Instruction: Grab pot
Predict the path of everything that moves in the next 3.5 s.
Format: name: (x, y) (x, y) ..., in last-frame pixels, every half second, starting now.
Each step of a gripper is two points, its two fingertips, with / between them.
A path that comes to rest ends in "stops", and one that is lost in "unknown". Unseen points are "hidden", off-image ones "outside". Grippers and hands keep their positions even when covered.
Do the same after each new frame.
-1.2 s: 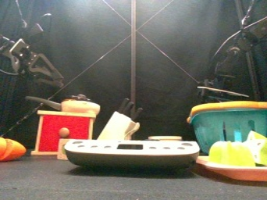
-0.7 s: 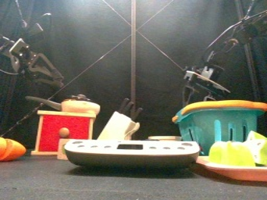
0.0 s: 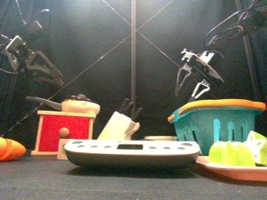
teal basket with orange handles: (217, 127) (217, 127) (221, 127) (230, 127) (234, 127) stops
robot's right gripper: (176, 90)/(189, 100) (160, 83)/(172, 96) (154, 99)/(167, 110) (163, 107)/(177, 114) (152, 101)/(167, 107) (151, 116)/(165, 118) (158, 129)/(170, 129) (158, 136)/(170, 135)

